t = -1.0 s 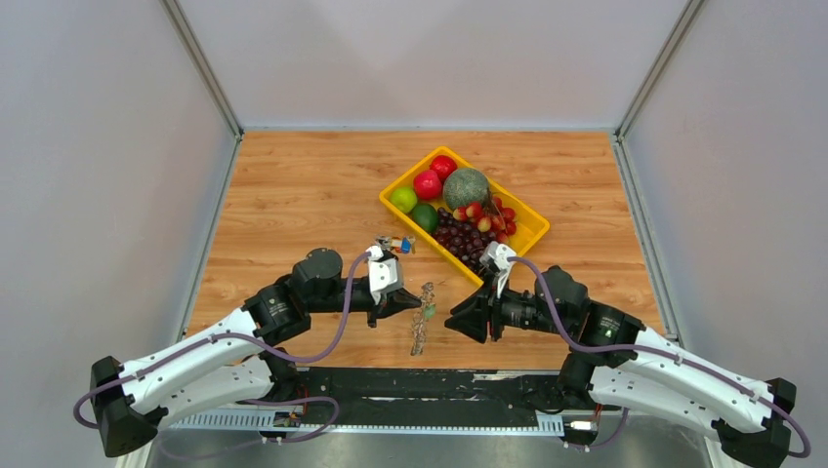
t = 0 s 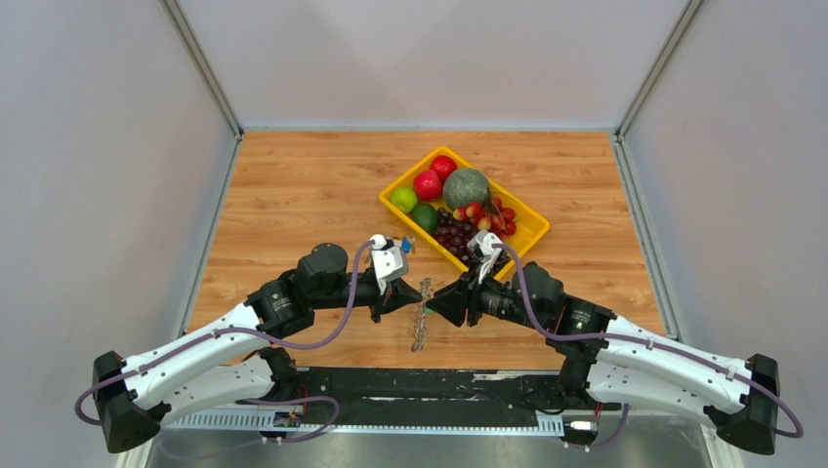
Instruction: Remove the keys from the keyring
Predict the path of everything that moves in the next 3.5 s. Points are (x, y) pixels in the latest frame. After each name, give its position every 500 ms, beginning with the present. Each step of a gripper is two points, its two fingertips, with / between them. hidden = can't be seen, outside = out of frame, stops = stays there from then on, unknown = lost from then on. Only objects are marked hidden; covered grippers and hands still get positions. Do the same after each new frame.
large metal keyring: (422, 314) (423, 312) (431, 314) (426, 310) (380, 276) (349, 284) (382, 284) (440, 287)
key with green tag: (428, 308) (428, 308) (438, 310) (450, 301) (430, 286) hidden (388, 265) hidden
robot's left gripper: (421, 297)/(421, 297) (421, 296)/(421, 296) (422, 291)/(422, 291) (422, 291)/(422, 291) (375, 264)/(375, 264) (334, 257)/(334, 257) (374, 265)/(374, 265) (406, 253)/(430, 268)
robot's right gripper: (427, 303)/(434, 295) (426, 301)/(427, 301) (439, 301)/(439, 301) (450, 293)/(450, 293) (431, 279)/(431, 279) (391, 236)/(422, 227) (441, 222)/(479, 217) (472, 234)/(510, 232)

